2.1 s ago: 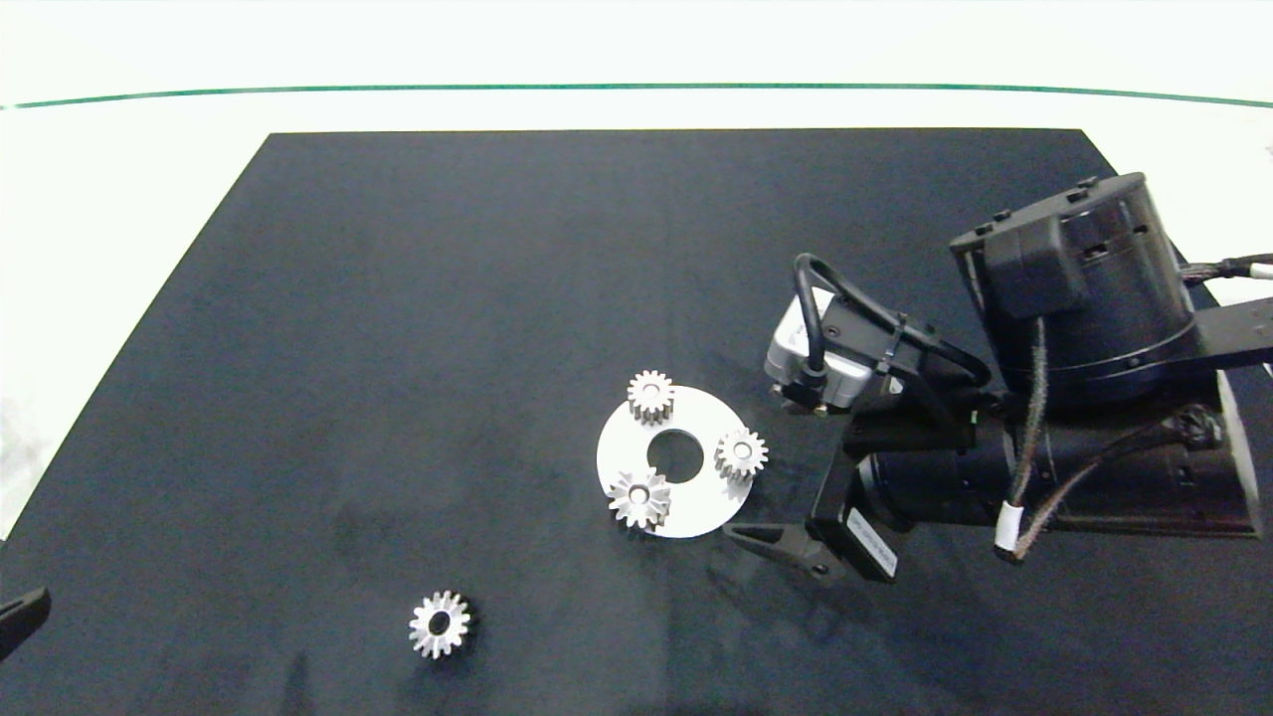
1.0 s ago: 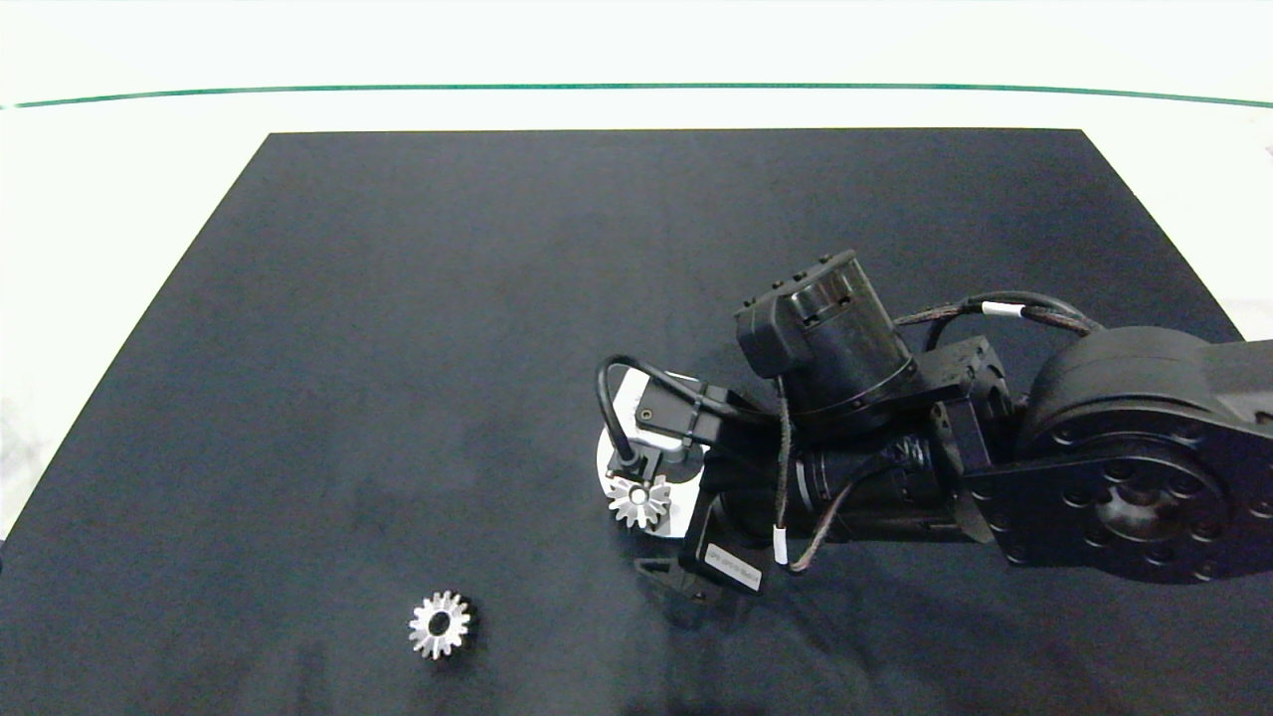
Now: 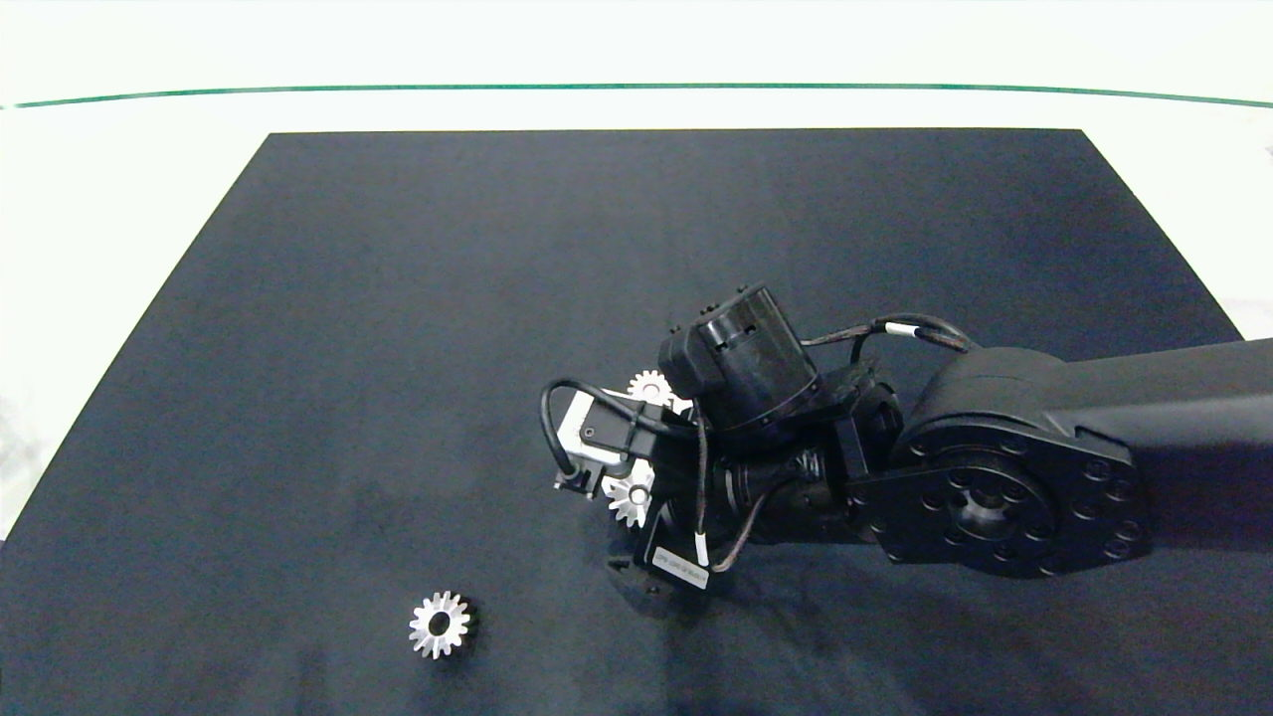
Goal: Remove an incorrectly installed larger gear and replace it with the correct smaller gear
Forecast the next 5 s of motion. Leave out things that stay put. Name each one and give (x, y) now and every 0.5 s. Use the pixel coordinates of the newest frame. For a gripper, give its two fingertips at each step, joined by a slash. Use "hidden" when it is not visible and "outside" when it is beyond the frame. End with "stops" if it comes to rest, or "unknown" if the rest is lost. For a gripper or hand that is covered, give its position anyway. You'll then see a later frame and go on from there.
larger silver gear: (639, 499) (639, 499) (639, 499) (637, 498) (636, 497) (638, 496) (640, 483) (641, 465) (677, 436) (805, 382) (885, 378)
robot's right gripper: (612, 551)/(651, 445) (615, 536)/(647, 450) (619, 527)/(645, 459) (623, 517)/(642, 467) (626, 509)/(638, 476) (631, 507)/(642, 478) (634, 504)/(645, 475) (627, 484)/(639, 456) (648, 452)/(663, 424) (793, 388)/(809, 366) (876, 391)/(895, 375)

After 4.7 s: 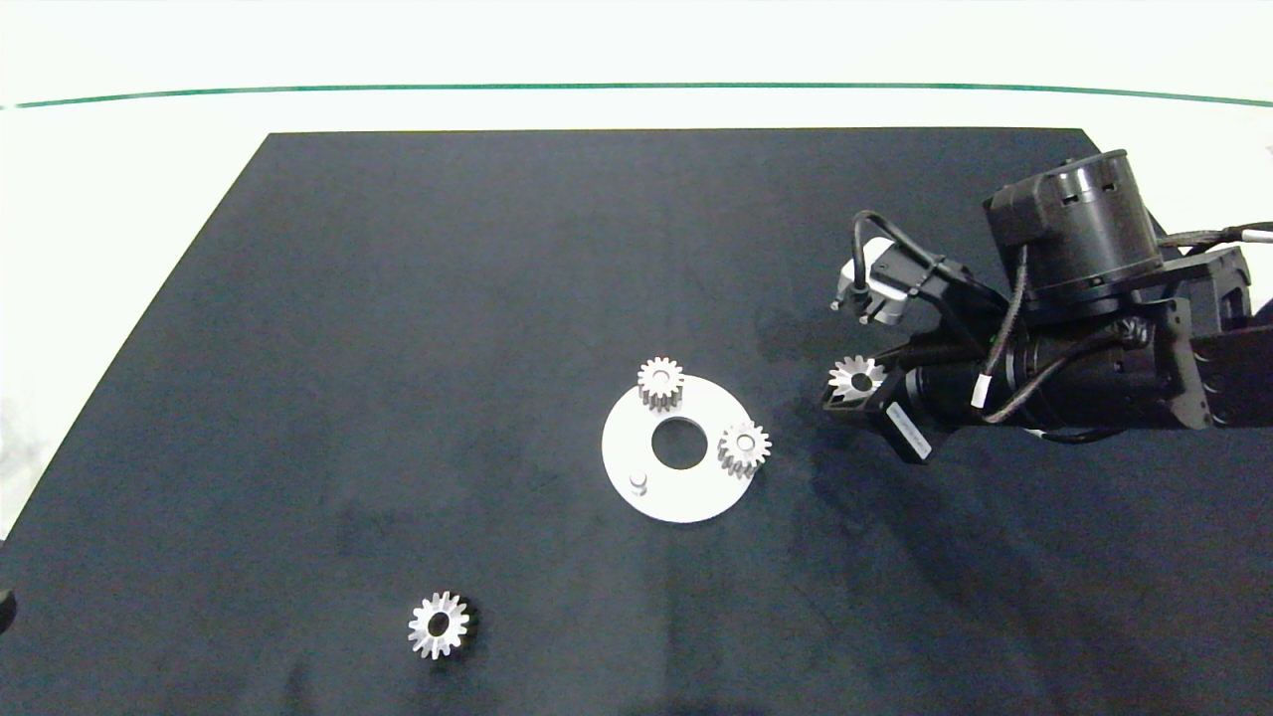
larger silver gear: (855, 384) (908, 375) (915, 394) stops
robot's left gripper: outside outside outside/(2, 628) outside/(18, 647) outside (130, 711)/outside (298, 625)/outside (325, 618)/outside (363, 583)/(438, 703) (389, 577)/(462, 691) (404, 574)/(476, 684)
robot's right gripper: (842, 390)/(859, 370) (898, 377)/(917, 363) (878, 416)/(952, 363) (893, 423)/(971, 369) (989, 405)/(1086, 352) (1112, 398)/(1239, 344) (1179, 394)/outside (1199, 390)/outside (1205, 388)/outside stops

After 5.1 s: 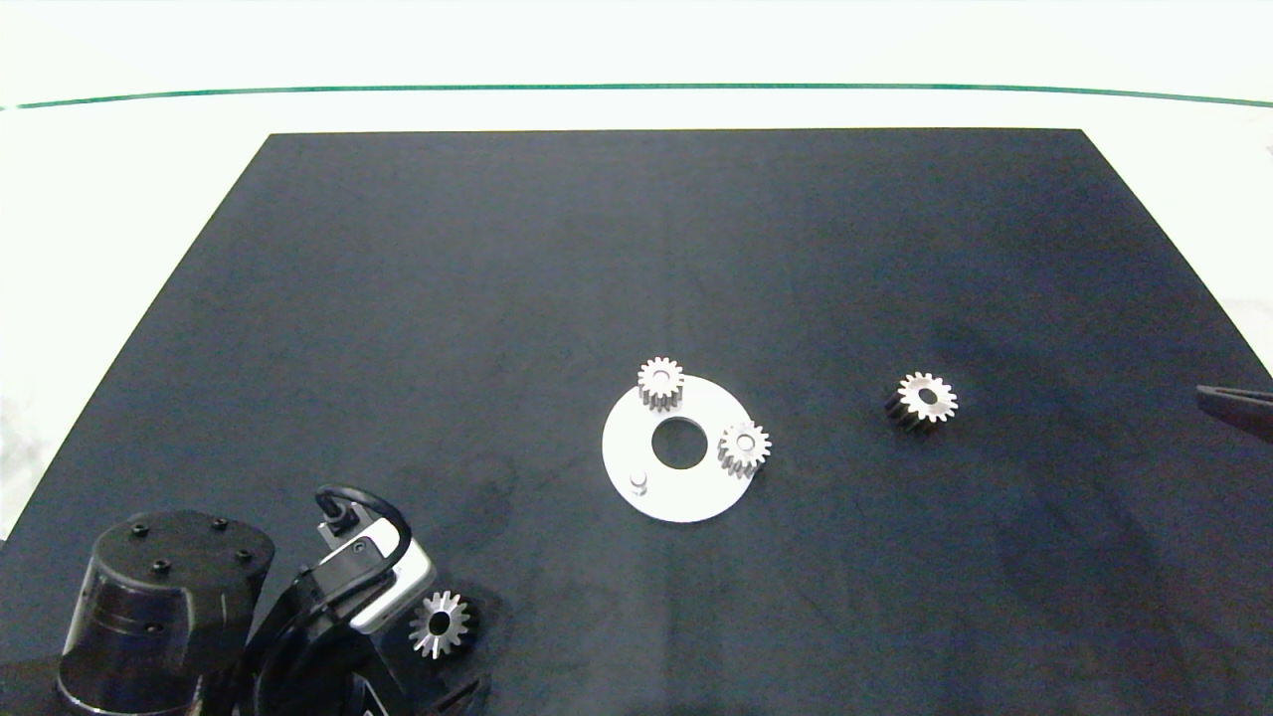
small silver gear: (442, 624) (442, 624) (442, 624) (442, 624) (442, 624) (442, 624) (446, 622) (469, 606) (514, 567) (560, 528) (603, 511)
robot's left gripper: (405, 576)/(476, 684) (417, 584)/(476, 675) (424, 594)/(471, 668) (429, 603)/(466, 660) (433, 613)/(459, 653) (438, 624)/(453, 647) (443, 623)/(457, 644) (468, 607)/(482, 629) (503, 557)/(518, 579) (550, 520)/(565, 542) (619, 508)/(634, 530)
robot's right gripper: (1214, 387)/outside (1215, 386)/outside (1214, 385)/outside (1213, 385)/outside (1213, 385)/outside (1213, 385)/outside (1213, 385)/outside (1221, 382)/outside (1269, 373)/outside outside outside

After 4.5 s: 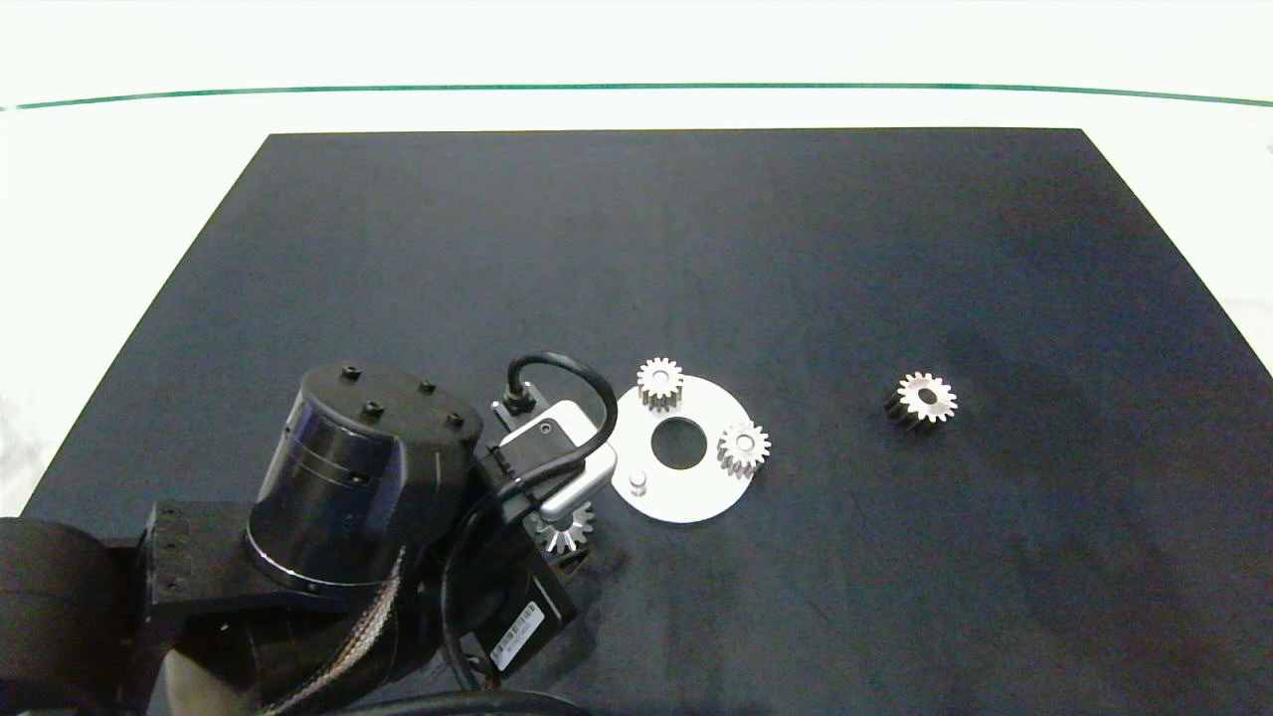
small silver gear: (563, 525) (606, 510) (648, 495) (648, 484) (648, 473) (641, 472) (631, 473) (627, 476) (624, 482) stops
robot's left gripper: (555, 519)/(571, 541) (621, 507)/(636, 529) (642, 486)/(658, 506) (650, 480)/(665, 500) (643, 469)/(658, 488) (628, 469)/(643, 488) (614, 472)/(629, 490) (612, 480)/(628, 497) (610, 483)/(625, 501) (568, 459)/(646, 555) (557, 438)/(641, 538)

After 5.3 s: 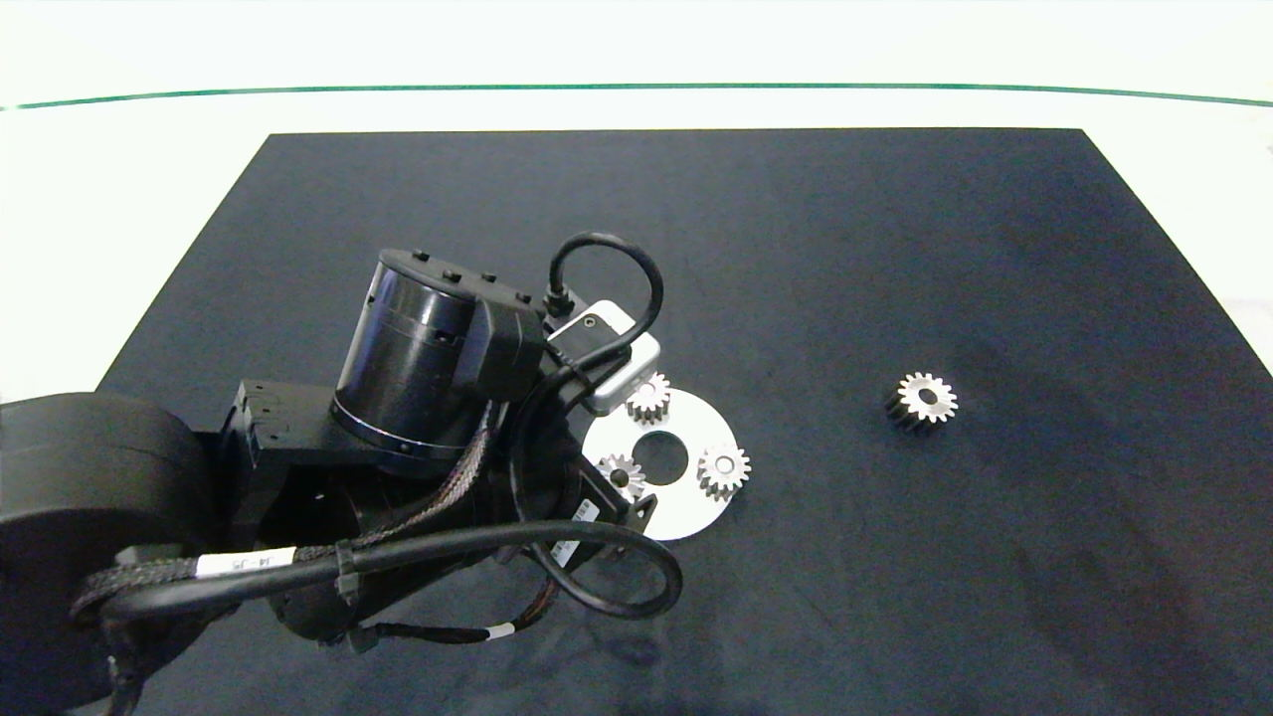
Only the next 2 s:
robot's left gripper: (561, 407)/(649, 505) (548, 390)/(634, 482) (534, 400)/(617, 490) (517, 404)/(599, 493) (532, 399)/(614, 489)

